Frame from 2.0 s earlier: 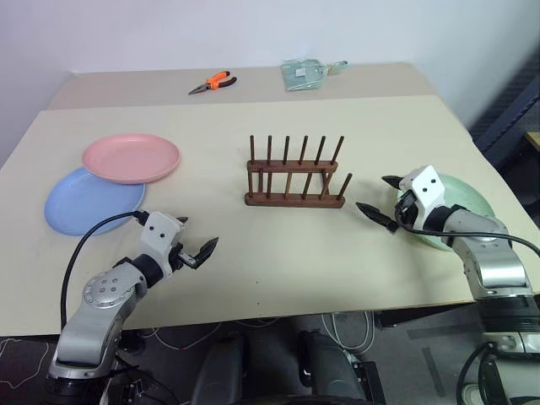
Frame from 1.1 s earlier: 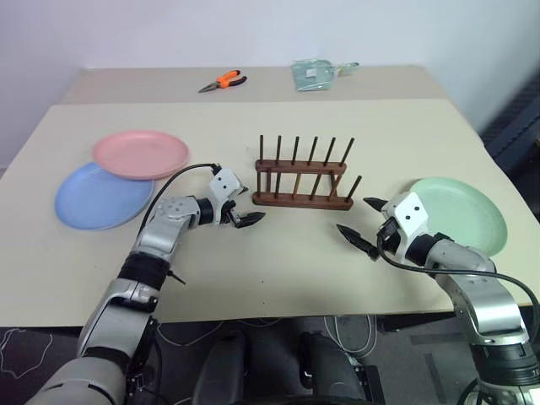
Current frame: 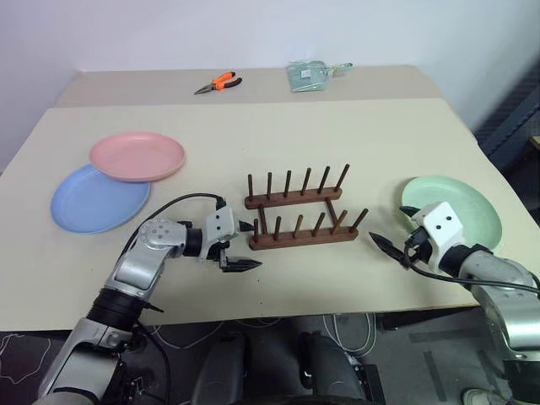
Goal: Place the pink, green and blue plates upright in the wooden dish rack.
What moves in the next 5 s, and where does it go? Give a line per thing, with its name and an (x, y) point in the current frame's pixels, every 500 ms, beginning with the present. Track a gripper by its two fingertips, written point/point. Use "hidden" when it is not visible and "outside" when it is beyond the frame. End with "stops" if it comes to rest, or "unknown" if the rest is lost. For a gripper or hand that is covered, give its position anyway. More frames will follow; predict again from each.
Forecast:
wooden dish rack: (302, 213) (302, 213) (298, 185) stops
pink plate: (137, 157) (137, 157) (137, 157) (137, 157) (137, 157) (143, 150) (249, 85) (300, 91) (346, 90) (346, 102) (359, 127)
left gripper: (256, 228)/(262, 263) (264, 268)/(267, 280) (264, 216)/(271, 223) (143, 156)/(173, 150) (78, 169)/(98, 153) (121, 167)/(127, 164) (203, 104)/(207, 101) (252, 105)/(256, 105) (182, 95)/(210, 84) (246, 188)/(265, 213) (267, 202)/(285, 230)
right gripper: (369, 232)/(399, 208) (348, 256)/(350, 251) (337, 213)/(342, 210) (313, 229)/(327, 202) (287, 242)/(301, 202) (287, 235)/(305, 198) (284, 167)/(310, 116) (302, 138)/(301, 133) (337, 138)/(339, 132) (340, 129)/(348, 127) (353, 135)/(360, 134)

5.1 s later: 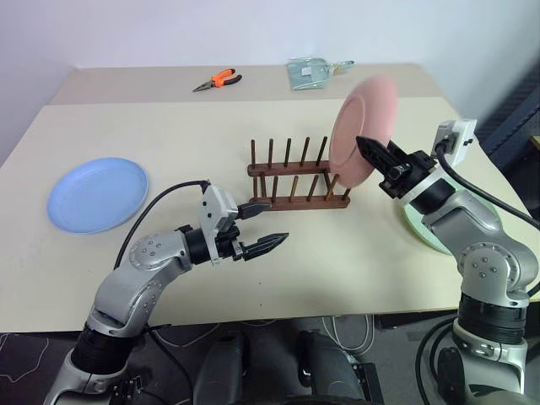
pink plate: (362, 132) (354, 149) (347, 149) stops
green plate: (451, 216) (451, 216) (451, 216) (421, 129) (339, 61) (302, 114) (303, 140) (303, 149) stops
blue plate: (98, 197) (98, 197) (98, 197) (98, 197) (98, 197) (98, 197) (98, 197) (99, 195) (107, 179) (154, 113) (244, 85)
left gripper: (271, 205)/(289, 234) (275, 212)/(292, 240) (279, 213)/(295, 243) (264, 202)/(283, 229) (244, 191)/(264, 213) (241, 196)/(262, 217) (239, 193)/(263, 216) (163, 198)/(180, 209) (70, 195)/(75, 191) (106, 132)/(111, 129) (169, 86)/(177, 79)
right gripper: (356, 137)/(363, 136) (359, 189)/(391, 163) (403, 231)/(418, 221) (395, 135)/(404, 132) (336, 51)/(348, 51) (301, 87)/(308, 87) (304, 81)/(328, 79) (271, 118)/(298, 93) (227, 179)/(245, 125) (232, 175)/(247, 126) (229, 161)/(228, 141)

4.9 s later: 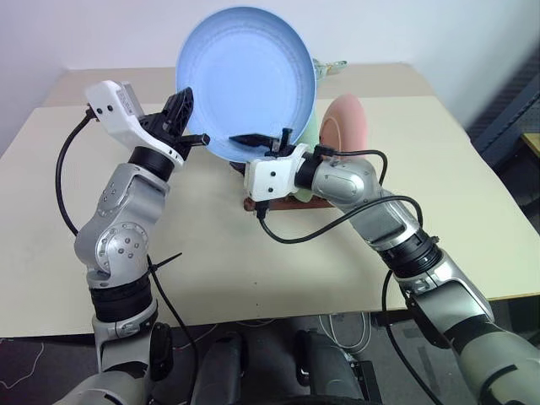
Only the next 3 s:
blue plate: (246, 84) (238, 88) (248, 17) (250, 102) (257, 124) (259, 140) (260, 149)
left gripper: (186, 89)/(192, 87) (100, 70)/(117, 49) (162, 175)/(189, 180) (209, 194)/(233, 205) stops
right gripper: (229, 162)/(229, 138) (229, 159)/(227, 154) (223, 39)/(240, 33) (246, 79)/(251, 79) (253, 86)/(261, 84) (254, 75)/(278, 62) (282, 56)/(317, 24)

